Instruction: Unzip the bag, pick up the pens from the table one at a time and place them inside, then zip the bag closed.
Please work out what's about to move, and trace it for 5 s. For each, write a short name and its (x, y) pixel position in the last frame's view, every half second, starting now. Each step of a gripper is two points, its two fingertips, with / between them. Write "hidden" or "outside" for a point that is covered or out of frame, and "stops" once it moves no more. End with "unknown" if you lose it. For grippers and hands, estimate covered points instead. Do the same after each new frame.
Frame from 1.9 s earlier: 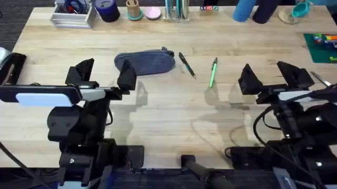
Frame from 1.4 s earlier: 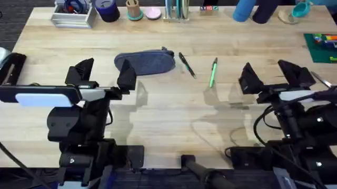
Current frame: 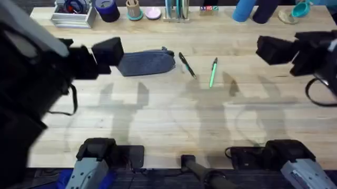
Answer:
robot's left gripper: (72, 40)/(110, 38) (67, 24)/(107, 23) (72, 20)/(110, 19) (79, 23)/(115, 22) (79, 27)/(115, 25) (78, 22)/(112, 27) (86, 34)/(107, 47) (96, 37)/(106, 56) (108, 42)/(113, 61) (113, 44)/(118, 62) (123, 46)/(126, 64)
robot's right gripper: (263, 36)/(297, 33) (250, 27)/(282, 22) (244, 20)/(275, 16) (243, 13)/(274, 8) stops

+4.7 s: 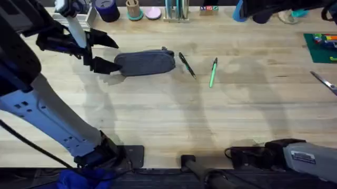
robot's left gripper: (119, 47)/(122, 64) (123, 46)/(126, 64) (124, 51)/(125, 60) (125, 56)/(125, 56) stops
robot's right gripper: (243, 13)/(274, 8) (243, 13)/(274, 8) (243, 13)/(274, 8) (243, 13)/(274, 8) (243, 14)/(274, 8) (239, 12)/outside (221, 21)/(242, 9) (203, 8)/outside (190, 10)/(197, 5) (187, 19)/(191, 14) (186, 21)/(189, 13)

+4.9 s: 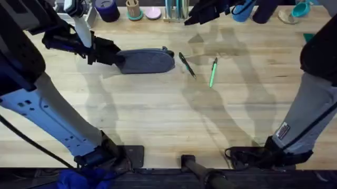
robot's right gripper: (186, 21)/(189, 13) (183, 27)/(186, 19) (179, 30)/(183, 23) (174, 28)/(181, 25) (172, 33)/(180, 31) (168, 41)/(177, 39) (159, 45)/(172, 43) (158, 46)/(174, 46) (157, 44)/(173, 45) (157, 46)/(172, 49) (157, 47)/(172, 48)

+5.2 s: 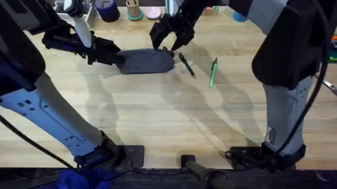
robot's right gripper: (156, 47)/(171, 48) (160, 48)/(167, 48) (163, 48)/(163, 48) (163, 48)/(163, 48) (164, 46)/(164, 46) (163, 45)/(163, 45) (153, 45)/(153, 45) (145, 45)/(145, 45) (136, 44)/(136, 44) (131, 44)/(132, 44) (128, 42)/(128, 42)

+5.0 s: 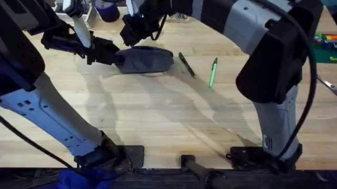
robot's left gripper: (124, 55)/(124, 56) (124, 55)/(124, 56) (124, 56)/(124, 56) (124, 56)/(124, 56) (124, 56)/(124, 56) (124, 56)/(124, 56) (124, 56)/(124, 56) (124, 50)/(125, 60) (123, 46)/(126, 63) (120, 46)/(124, 60) (112, 37)/(116, 49)
robot's right gripper: (128, 42)/(128, 42) (124, 44)/(124, 44) (121, 47)/(121, 47) (116, 49)/(122, 47) (107, 52)/(128, 44) (119, 47)/(140, 39) (132, 32)/(156, 22) (146, 14)/(173, 1) (162, 22)/(189, 9) (166, 24)/(192, 10) (173, 23)/(198, 9)

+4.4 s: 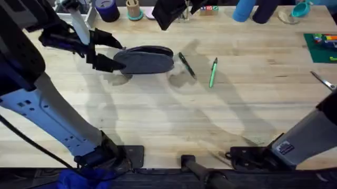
robot's left gripper: (123, 48)/(126, 63) (114, 40)/(118, 51) (100, 28)/(110, 42) (93, 38)/(111, 52) (87, 45)/(110, 57) stops
robot's right gripper: (165, 25)/(191, 10) (173, 23)/(198, 9) (174, 26)/(199, 10) (183, 21)/(191, 14) (188, 18)/(188, 18) (184, 15)/(184, 15) (169, 25)/(169, 25) (166, 33)/(166, 33) (160, 39)/(160, 39) (159, 48)/(159, 48) (158, 53)/(158, 53)

